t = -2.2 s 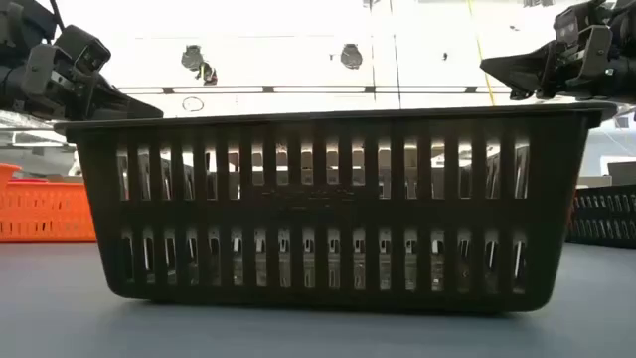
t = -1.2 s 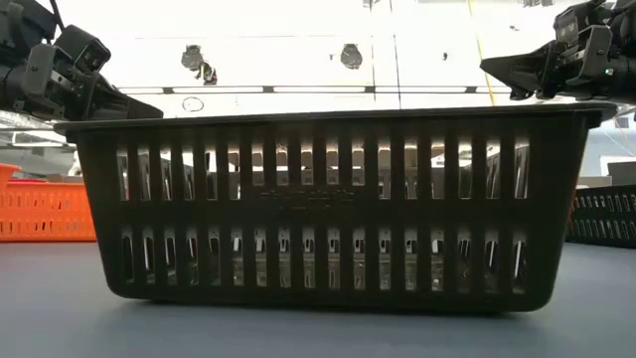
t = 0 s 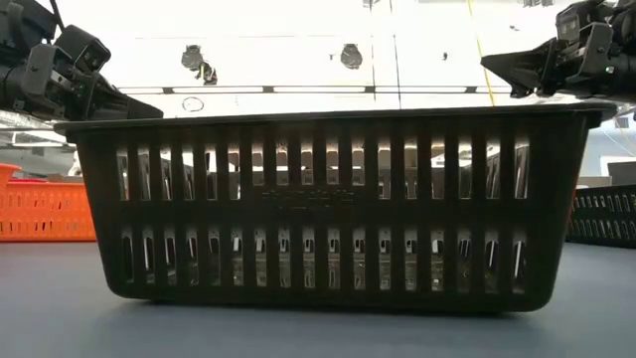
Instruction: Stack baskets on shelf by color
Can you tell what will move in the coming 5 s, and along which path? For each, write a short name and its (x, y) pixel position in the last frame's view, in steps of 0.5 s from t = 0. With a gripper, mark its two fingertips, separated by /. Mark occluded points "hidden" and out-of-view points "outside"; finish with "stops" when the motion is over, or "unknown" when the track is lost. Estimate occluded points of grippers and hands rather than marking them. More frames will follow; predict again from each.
beige basket with handle slots: (87, 204) (87, 204) (87, 204) (87, 204) (87, 204) (87, 204) (87, 204) (87, 204) (88, 204) (95, 189) (134, 134)
robot's left gripper: (163, 115)/(161, 114) (167, 61)/(166, 59) (173, 73)/(173, 72) (181, 95)/(183, 90) (187, 114)/(195, 110) (174, 138)/(181, 135) (146, 168)/(158, 168) (153, 181)/(157, 182) (147, 202)/(150, 204) (145, 196)/(145, 197) (181, 124)/(181, 124)
robot's right gripper: (483, 69)/(483, 69) (484, 50)/(484, 51) (483, 53)/(483, 53) (473, 64)/(472, 67) (472, 52)/(473, 60) (466, 61)/(469, 70) (468, 56)/(470, 65) (465, 64)/(467, 72) (466, 61)/(468, 70) (468, 54)/(470, 63) (469, 49)/(470, 58)

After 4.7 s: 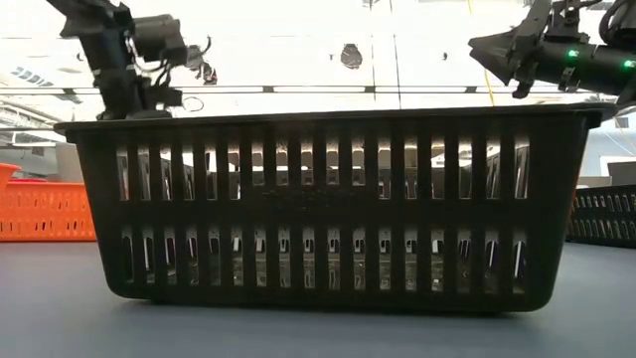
beige basket with handle slots: (101, 174) (156, 107) (220, 68) (245, 94) (256, 112) (254, 120) stops
robot's left gripper: (154, 169)/(155, 169) (198, 97)/(198, 97) (257, 65)/(257, 65) (300, 83)/(300, 83) (290, 107)/(291, 106) (281, 113)/(283, 110) (255, 99)/(256, 94) (232, 106)/(232, 104) (231, 103)/(230, 100) (241, 89)/(239, 94) (244, 88)/(240, 92)

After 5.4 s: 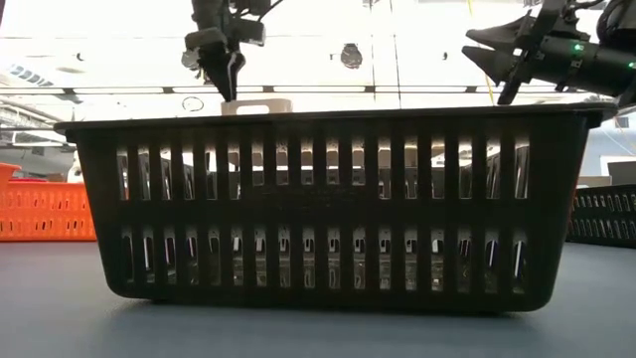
beige basket with handle slots: (316, 203) (316, 203) (316, 203) (316, 203) (316, 203) (316, 203) (316, 203) (316, 203) (318, 183) (328, 151) (336, 54)
robot's left gripper: (235, 105)/(230, 104) (232, 102)/(230, 100) (221, 70)/(220, 68) (339, 3)/outside (393, 110)/(401, 104) (349, 132)/(354, 130) (344, 178)/(347, 180) (339, 179)/(340, 179) (339, 156)/(339, 156) (338, 129)/(338, 129) (310, 27)/(310, 27)
robot's right gripper: (467, 40)/(463, 54) (484, 3)/(475, 20) outside/(483, 3) outside/(467, 1) (463, 11)/(458, 29) (464, 9)/(459, 27) (468, 2)/(463, 20) (468, 2)/(463, 20) (467, 5)/(461, 24) outside/(461, 8) outside

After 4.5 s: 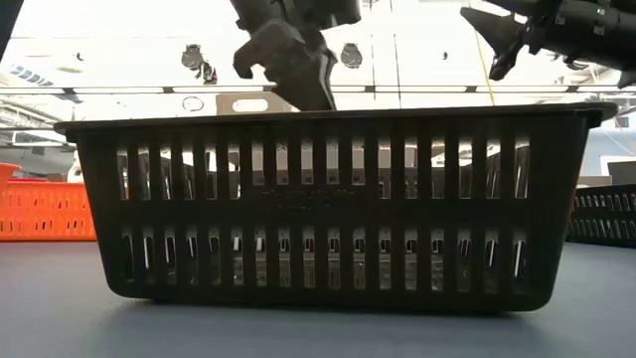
beige basket with handle slots: (328, 151) (336, 54) (320, 49) (320, 45) (322, 42) (334, 43) (346, 44) (355, 43) (352, 35) (335, 37) (299, 54)
robot's left gripper: (338, 129)/(338, 129) (310, 27)/(310, 27) (288, 16)/(287, 16) (270, 12)/(270, 12) (268, 7)/(268, 7) outside outside outside (331, 6)/(330, 5) outside (260, 15)/(260, 14)
robot's right gripper: outside/(461, 8) outside outside outside outside (417, 20)/(416, 20) (410, 16)/(410, 16) (390, 13)/(390, 13) (389, 18)/(389, 18) outside outside

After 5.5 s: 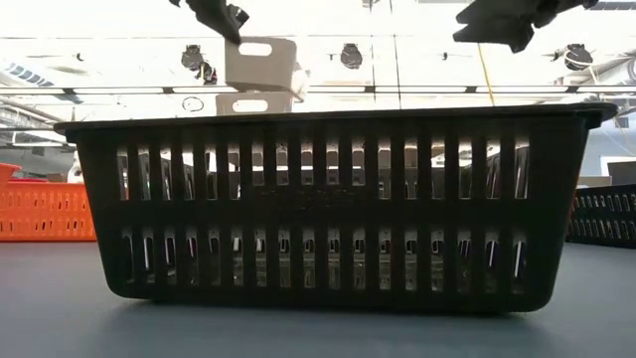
beige basket with handle slots: (263, 72) (258, 91) (255, 102) (253, 105) stops
robot's left gripper: (241, 44)/(241, 44) (237, 68)/(237, 68) (236, 82)/(234, 78) (271, 47)/(268, 41) (298, 89)/(298, 89) (296, 97)/(296, 97) (321, 62)/(322, 62) (394, 16)/(399, 14) (476, 39)/(484, 36) (500, 106)/(509, 105) (517, 126)/(526, 126)
robot's right gripper: (459, 15)/(457, 32) outside/(453, 12) outside/(454, 10) outside/(459, 8) outside/(463, 16) outside/(459, 6) (459, 10)/(457, 26) (464, 91)/(466, 104) (533, 90)/(533, 99) (550, 102)/(551, 109) (573, 119)/(574, 118)

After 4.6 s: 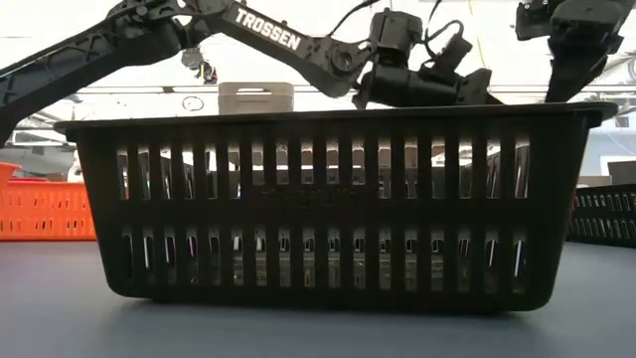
beige basket with handle slots: (564, 205) (564, 205) (564, 205) (564, 205) (564, 205) (563, 205) (559, 181) (499, 115) (409, 64) (361, 67) (353, 65)
robot's left gripper: (509, 110)/(518, 109) (513, 131)/(521, 132) outside outside outside outside (284, 8)/(286, 9) (283, 8)/(284, 10) outside outside outside
robot's right gripper: (542, 102)/(545, 108) (580, 132)/(580, 130) (588, 168)/(584, 162) (592, 178)/(588, 175) (587, 162)/(579, 157) (595, 177)/(587, 171) (598, 164)/(597, 164) (515, 96)/(515, 96) (431, 38)/(431, 38) (400, 84)/(400, 84) (386, 57)/(386, 57)

